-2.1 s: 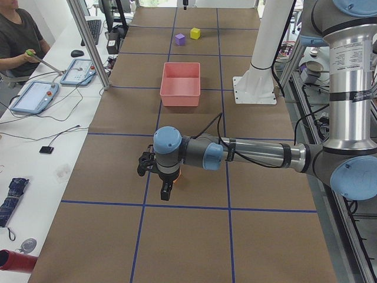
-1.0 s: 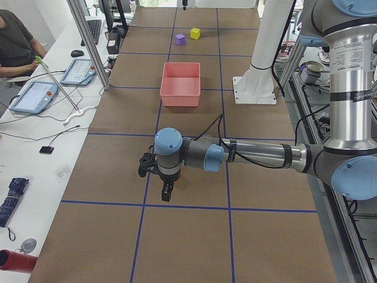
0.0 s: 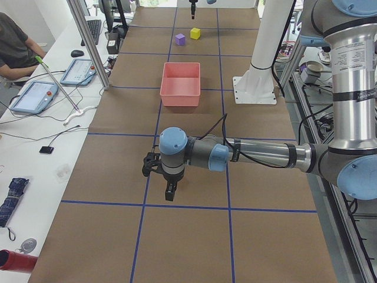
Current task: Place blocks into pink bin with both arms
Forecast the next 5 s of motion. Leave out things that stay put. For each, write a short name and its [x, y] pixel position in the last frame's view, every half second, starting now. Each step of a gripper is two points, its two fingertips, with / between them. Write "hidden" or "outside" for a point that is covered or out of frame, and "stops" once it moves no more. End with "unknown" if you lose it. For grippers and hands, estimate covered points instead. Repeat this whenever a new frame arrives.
yellow block: [195, 34] [195, 34] [195, 34] [195, 34] [195, 34] [189, 34] [181, 35] [180, 43] [183, 56] [186, 67] hidden
robot's left gripper: [171, 198]/[176, 178] [170, 197]/[176, 178] [170, 196]/[175, 177] [169, 196]/[175, 177] [169, 195]/[175, 176] [168, 177]/[172, 159] [172, 159]/[176, 143] [177, 154]/[183, 140] [180, 154]/[187, 141] [178, 154]/[184, 142] [182, 138]/[184, 130]
robot's right gripper: [191, 17]/[192, 13] [189, 26]/[192, 21] [187, 28]/[192, 23] [189, 31]/[193, 27] [192, 34]/[195, 30] [189, 29]/[191, 27] [178, 29]/[180, 27] [173, 43]/[175, 41] [178, 59]/[180, 56] [185, 68]/[186, 64] [184, 70]/[186, 66]

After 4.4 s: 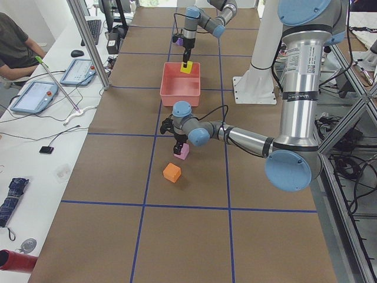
yellow block: [186, 67] hidden hidden hidden hidden hidden [181, 80] [181, 80] hidden hidden [181, 80]
purple block: [180, 40] [180, 40] [180, 40] hidden hidden hidden hidden hidden [176, 40] [176, 46] [175, 54]
pink block: [181, 151] hidden hidden hidden hidden hidden [177, 90] stops
robot's left gripper: [179, 154]/[184, 143] [181, 142]/[183, 134] [182, 104]/[181, 96] [183, 81]/[180, 74] [182, 82]/[180, 75] [182, 83]/[178, 72] [182, 82]/[178, 71] [182, 80]/[178, 69] [184, 92]/[182, 80] [181, 123]/[184, 110] [163, 159]/[172, 146]
robot's right gripper: [184, 67]/[185, 64] [185, 70]/[186, 67] [177, 60]/[181, 55] [168, 43]/[172, 39] [169, 39]/[174, 33] [173, 36]/[179, 31] [174, 37]/[181, 32] [175, 37]/[181, 33] [175, 38]/[179, 35] [166, 38]/[171, 36] [171, 51]/[176, 50]

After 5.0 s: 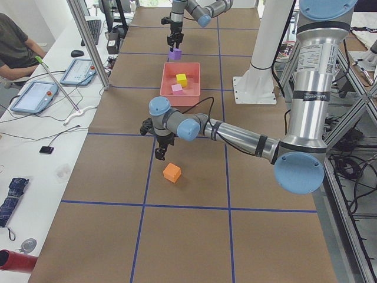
purple block: [175, 54] [183, 63] [191, 72] [193, 81] [193, 84] [193, 84] [193, 84] [193, 84] [193, 84] [193, 84] hidden
orange block: [172, 173] [172, 173] [172, 173] [172, 173] [173, 168] [174, 162] [176, 155] [179, 140] [182, 120] [186, 99] hidden
robot's left gripper: [163, 159]/[172, 145] [156, 172]/[165, 158] [157, 175]/[165, 161] [164, 176]/[170, 161] [165, 175]/[173, 161] [169, 178]/[178, 165] [174, 169]/[179, 160] [175, 130]/[178, 120] [184, 94]/[184, 85] [188, 85]/[188, 77] [187, 89]/[187, 76]
robot's right gripper: [171, 51]/[176, 49] [182, 65]/[186, 64] [188, 70]/[192, 68] [190, 67]/[197, 63] [182, 56]/[190, 53] [177, 50]/[185, 47] [173, 40]/[179, 37] [176, 36]/[181, 32] [180, 33]/[183, 28] stops

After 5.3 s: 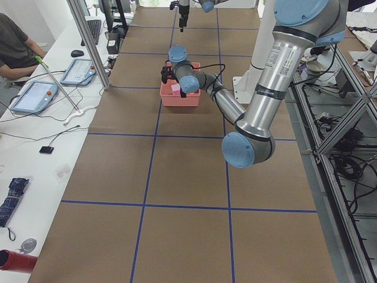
robot's left gripper: [185, 98]/[186, 84] [175, 136]/[180, 121] [164, 185]/[171, 167] [163, 206]/[169, 186] [162, 202]/[167, 181] [171, 200]/[175, 180] [177, 202]/[181, 182] [175, 201]/[178, 181] [173, 201]/[176, 180] [173, 207]/[177, 186] [174, 209]/[178, 188]
robot's right gripper: [180, 31]/[184, 25] [183, 19]/[185, 14] [186, 9]/[187, 4] [187, 7]/[188, 3] [185, 8]/[186, 3] [184, 8]/[185, 4] [182, 11]/[183, 6] [182, 12]/[184, 7] [184, 12]/[186, 7] stops

